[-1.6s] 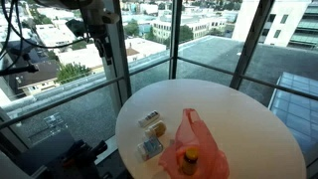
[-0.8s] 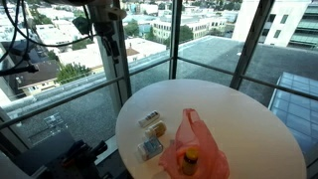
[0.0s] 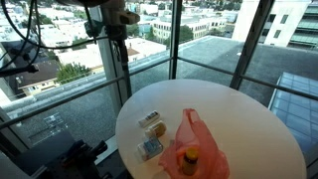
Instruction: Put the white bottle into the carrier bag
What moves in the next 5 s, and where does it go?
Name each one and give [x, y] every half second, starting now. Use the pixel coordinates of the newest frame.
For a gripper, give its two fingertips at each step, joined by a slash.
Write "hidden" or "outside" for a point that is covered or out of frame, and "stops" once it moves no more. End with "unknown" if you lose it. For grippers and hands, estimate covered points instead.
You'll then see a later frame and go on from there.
white-capped bottle with amber contents: [156, 130] [156, 130] [156, 130] [156, 130] [156, 130] [156, 130] [156, 130] [156, 130] [157, 131] [157, 131] [160, 124]
gripper: [125, 70]/[120, 62] [128, 74]/[124, 65] [142, 87]/[138, 77] [149, 98]/[144, 88] [149, 100]/[145, 89] [159, 110]/[153, 98] [164, 121]/[156, 109] [163, 132]/[155, 119] [162, 137]/[155, 124] [162, 139]/[156, 128] [163, 132]/[158, 124]

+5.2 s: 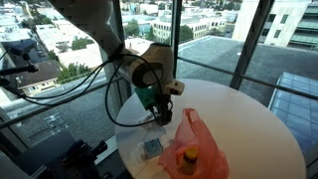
white-capped bottle with amber contents: [161, 119] [165, 109] [170, 112] [175, 123] [180, 135] [184, 145] [184, 146] [184, 147] [186, 141] [189, 135] [191, 133]
gripper: [165, 125]/[160, 117] [169, 114]/[165, 106] [172, 118]/[170, 108] [177, 131]/[178, 119] [182, 143]/[184, 130] [184, 156]/[187, 141] [184, 159]/[187, 144] [184, 157]/[186, 142] [186, 145]/[187, 131] [191, 139]/[192, 126] [194, 143]/[194, 130]

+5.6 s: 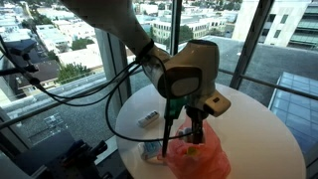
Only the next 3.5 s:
white-capped bottle with amber contents: [191, 135] [192, 138] [189, 148] stops
gripper: [195, 143]/[194, 132] [195, 146]/[194, 134] [195, 147]/[194, 129] [190, 138]/[188, 121] [181, 124]/[177, 109] [172, 110]/[163, 98] [161, 95]/[151, 85] [158, 91]/[148, 82]

